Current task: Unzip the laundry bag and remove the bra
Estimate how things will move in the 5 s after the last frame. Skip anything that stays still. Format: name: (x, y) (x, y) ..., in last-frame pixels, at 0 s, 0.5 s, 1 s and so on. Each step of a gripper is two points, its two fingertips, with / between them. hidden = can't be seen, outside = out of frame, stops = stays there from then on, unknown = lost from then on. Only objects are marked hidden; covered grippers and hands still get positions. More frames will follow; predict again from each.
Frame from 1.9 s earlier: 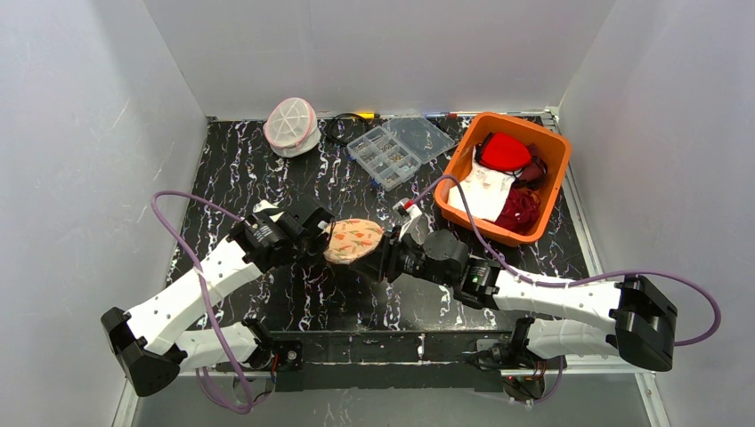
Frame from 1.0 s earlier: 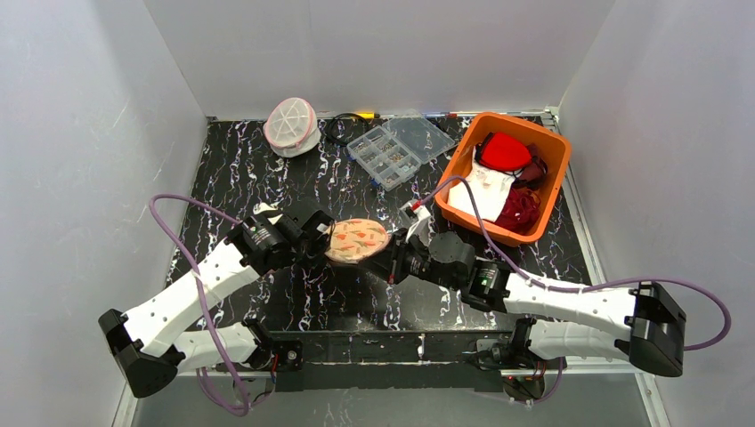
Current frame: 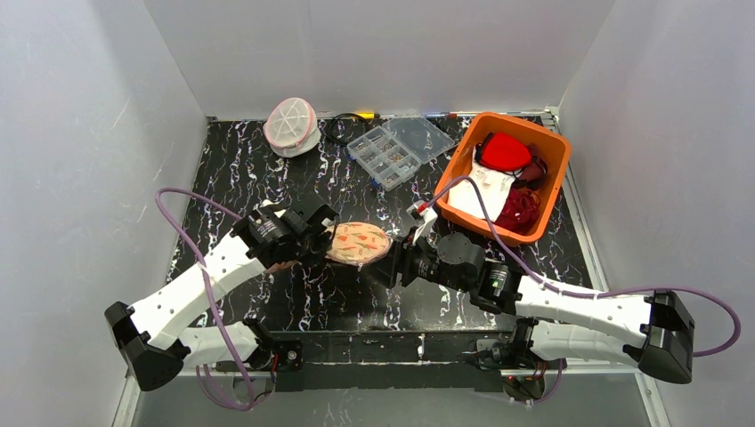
robot's right gripper: (362, 267)/(374, 260) (356, 268)/(368, 261) (359, 260)/(366, 257) (361, 259)/(364, 258) (364, 259)/(364, 259) (359, 261)/(369, 257) (361, 262)/(367, 258) (359, 262)/(368, 253) (361, 257)/(366, 252) (365, 252)/(367, 251) (369, 252)/(369, 252)

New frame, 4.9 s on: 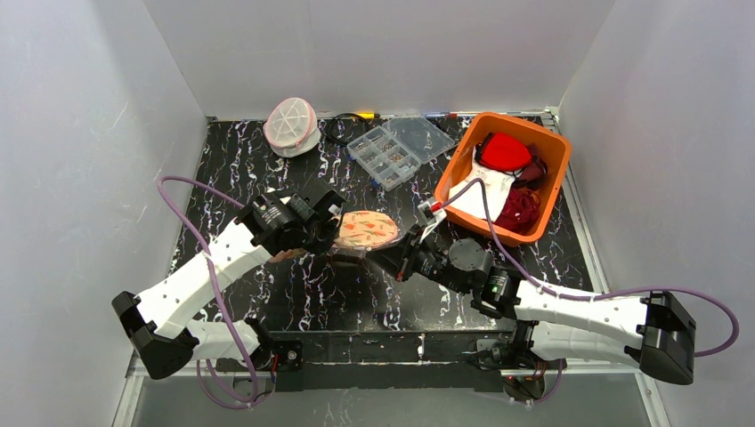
peach floral laundry bag: (366, 232) (362, 238) (380, 243) (373, 247) (367, 251) (361, 252) (362, 253) (372, 253) (390, 250) stops
robot's left gripper: (333, 238)/(335, 236) (331, 243)/(333, 240) (355, 243)/(357, 241) (345, 262)/(374, 256) (340, 301)/(367, 286) (353, 303)/(373, 287) (356, 297)/(357, 295) (355, 294)/(357, 293) (361, 284)/(363, 283) (364, 270)/(366, 269) (329, 301)/(349, 284)
robot's right gripper: (368, 251)/(368, 251) (386, 256)/(386, 256) (402, 270)/(402, 270) (411, 292)/(411, 292) (393, 297)/(393, 297) (375, 307)/(375, 307) (378, 306)/(378, 306) (400, 298)/(400, 298) (411, 299)/(411, 299) (403, 305)/(403, 305) (380, 302)/(380, 302)

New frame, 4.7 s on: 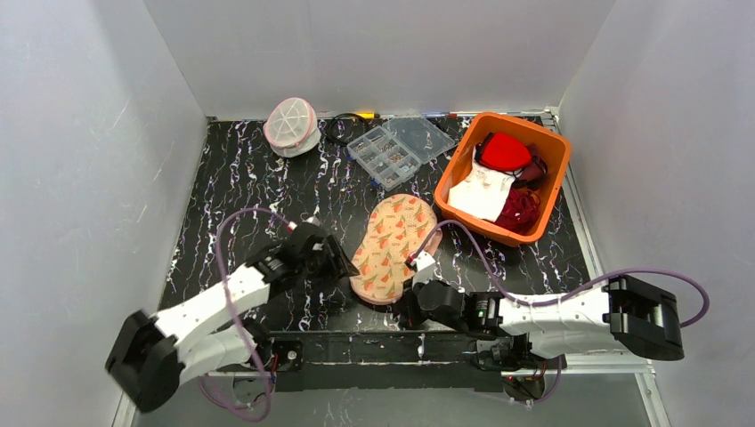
peach floral laundry bag: (395, 249) (393, 251) (391, 253) (397, 256) (398, 255) (396, 257) (392, 260) stops
robot's left gripper: (341, 282)/(358, 272) (336, 308)/(357, 291) (345, 298)/(354, 290) (351, 286)/(353, 285) (354, 283)/(355, 281) (351, 265)/(353, 264) (333, 285)/(353, 270) (338, 292)/(350, 280) (344, 281)/(346, 279) (338, 278)/(340, 277) (338, 264)/(340, 262)
robot's right gripper: (394, 305)/(394, 305) (367, 304)/(367, 304) (361, 308)/(361, 308) (373, 301)/(373, 301) (395, 293)/(395, 293) (400, 293)/(400, 293) (376, 293)/(376, 293) (359, 297)/(359, 297) (362, 294)/(362, 294) (386, 292)/(386, 292) (404, 291)/(404, 291)

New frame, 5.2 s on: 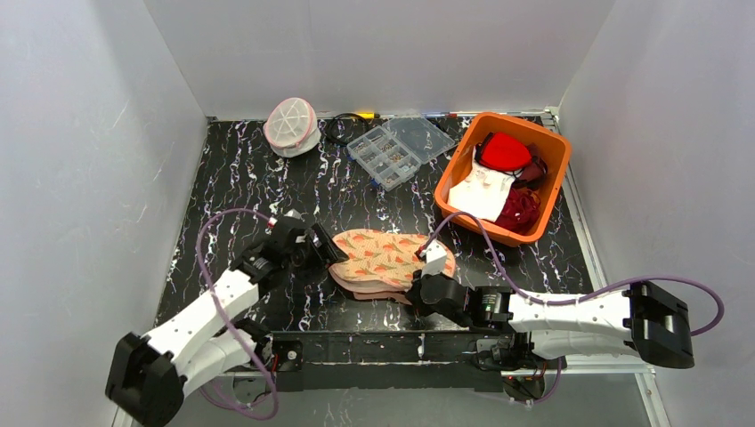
peach floral laundry bag: (389, 262) (382, 261) (378, 263) (371, 260) (369, 257) (374, 254) (366, 252) (358, 248) (358, 248) (370, 246) (381, 245)
robot's left gripper: (326, 273)/(347, 257) (342, 299)/(365, 282) (357, 290)/(378, 276) (359, 275)/(360, 273) (346, 267)/(348, 266) (349, 260)/(354, 257) (327, 281)/(354, 265) (343, 300)/(360, 290) (349, 287)/(351, 286) (344, 283)/(346, 282) (354, 267)/(360, 264)
robot's right gripper: (407, 293)/(407, 293) (389, 300)/(389, 300) (381, 299)/(381, 299) (386, 297)/(386, 297) (397, 295)/(397, 295) (411, 297)/(411, 297) (390, 306)/(390, 306) (362, 307)/(362, 307) (366, 303)/(366, 303) (391, 301)/(391, 301) (400, 302)/(400, 302)

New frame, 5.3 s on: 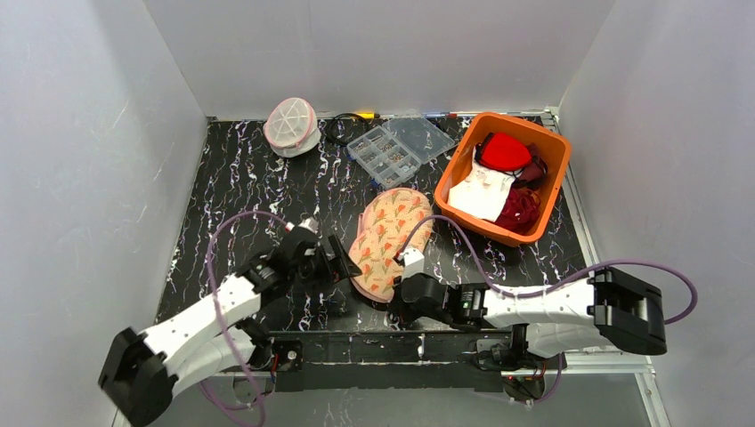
robot's left gripper: (336, 285)/(361, 272) (342, 301)/(361, 288) (352, 284)/(353, 283) (347, 284)/(348, 283) (345, 283)/(346, 281) (344, 284)/(346, 282) (345, 282)/(347, 280) (347, 281)/(349, 279) (352, 282)/(353, 281) (345, 295)/(365, 278) (317, 295)/(343, 282)
robot's right gripper: (389, 305)/(389, 305) (363, 304)/(363, 304) (362, 303)/(362, 303) (373, 303)/(373, 303) (381, 301)/(381, 301) (388, 303)/(388, 303) (393, 299)/(393, 299) (391, 302)/(398, 299) (388, 297)/(412, 296) (391, 281)/(414, 291) (397, 257)/(419, 264)

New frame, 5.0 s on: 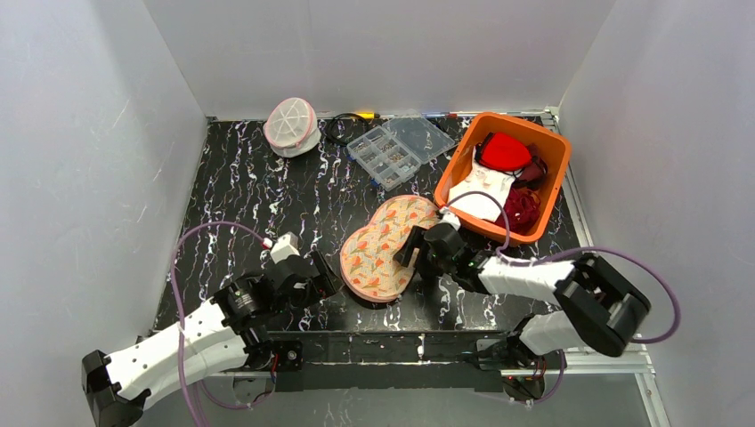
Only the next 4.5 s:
peach floral laundry bag: (388, 248) (371, 244) (368, 265) (369, 265) (370, 263) (372, 260) (372, 258) (372, 258) (372, 258) (379, 257)
robot's left gripper: (314, 294)/(341, 282) (296, 277)/(329, 268) (309, 277)/(341, 270) (322, 279)/(347, 273) (345, 280)/(346, 279) (345, 273)/(348, 271) (299, 276)/(322, 261) (267, 292)/(290, 276) (268, 294)/(291, 279) (301, 283)/(329, 273)
robot's right gripper: (395, 256)/(416, 262) (381, 256)/(395, 252) (384, 272)/(407, 257) (404, 285)/(428, 279) (403, 287)/(423, 285) (399, 276)/(422, 270) (360, 292)/(376, 275) (345, 304)/(355, 291) (352, 294)/(352, 294) (402, 266)/(402, 266)

